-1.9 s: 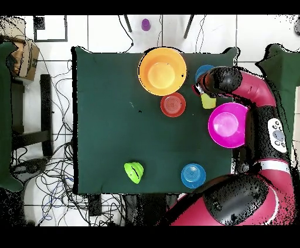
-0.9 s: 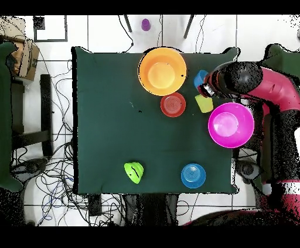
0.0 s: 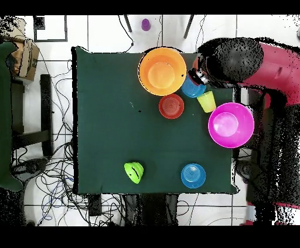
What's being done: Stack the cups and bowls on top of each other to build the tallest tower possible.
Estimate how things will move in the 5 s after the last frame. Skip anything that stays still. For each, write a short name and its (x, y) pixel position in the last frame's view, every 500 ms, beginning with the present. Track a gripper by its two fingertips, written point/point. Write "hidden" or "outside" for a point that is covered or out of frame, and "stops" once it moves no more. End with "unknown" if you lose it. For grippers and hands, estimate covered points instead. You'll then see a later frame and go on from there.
gripper: (205, 70)/(205, 70) (186, 66)/(186, 66) (192, 65)/(192, 65) (213, 68)/(213, 68) (209, 74)/(209, 74) (205, 77)/(205, 77) (202, 79)/(202, 79) (201, 81)/(201, 81) (197, 82)/(207, 81) (199, 79)/(209, 79) (204, 74)/(213, 73)

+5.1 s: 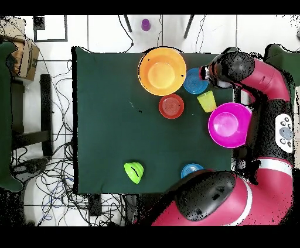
gripper: (204, 73)/(214, 73) (203, 74)/(212, 74) (200, 76)/(209, 76) (199, 77)/(208, 76) (205, 77)/(205, 77) (205, 77)/(205, 77) (207, 76)/(207, 76) (214, 70)/(224, 70) (220, 68)/(230, 68) (216, 69)/(226, 69) (214, 66)/(224, 65)

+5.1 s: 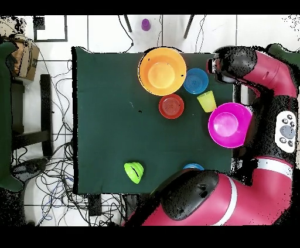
gripper: (214, 65)/(225, 65) (213, 66)/(223, 65) (202, 67)/(212, 66) (195, 65)/(204, 66) (204, 61)/(214, 63) (212, 65)/(222, 67) (207, 69)/(216, 70) (202, 73)/(211, 74) (202, 76)/(211, 77) (202, 82)/(210, 83) (203, 79)/(212, 81)

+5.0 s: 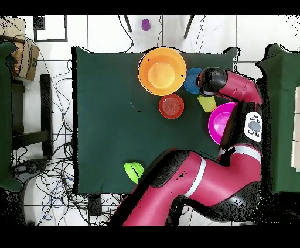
translucent blue bowl: (196, 80) (197, 80) (198, 78) (198, 77) (200, 76) (205, 73) (212, 68) (207, 66) (194, 63) (188, 63) (188, 64)
gripper: (203, 79)/(212, 81) (205, 80)/(210, 81) (209, 77)/(209, 77) (209, 77)/(209, 77) (213, 77)/(213, 77) (223, 73)/(223, 73) (233, 69)/(233, 69) (227, 68)/(227, 68) (212, 62)/(212, 62) (205, 63)/(205, 63) (206, 65)/(206, 65)

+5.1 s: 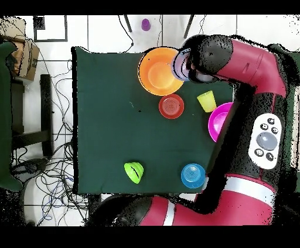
translucent blue bowl: (188, 65) (180, 61) (172, 59) (172, 61) (174, 62) (177, 63) (176, 64) (171, 66) (169, 67) (167, 68) (163, 70)
gripper: (206, 66)/(206, 66) (198, 61)/(198, 61) (190, 59)/(190, 59) (189, 62)/(189, 62) (190, 63)/(190, 63) (194, 63)/(194, 63) (195, 64)/(195, 64) (187, 66)/(187, 66) (183, 66)/(187, 67) (181, 65)/(190, 68) (181, 65)/(191, 68)

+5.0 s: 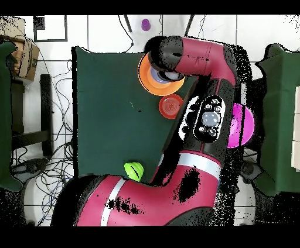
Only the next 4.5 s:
gripper: (181, 65)/(191, 68) (194, 66)/(204, 70) (234, 76)/(243, 81) (232, 86)/(242, 91) (221, 87)/(231, 92) (217, 85)/(226, 90) (217, 83)/(226, 88) (211, 88)/(221, 93) (202, 92)/(212, 96) (209, 95)/(218, 101)

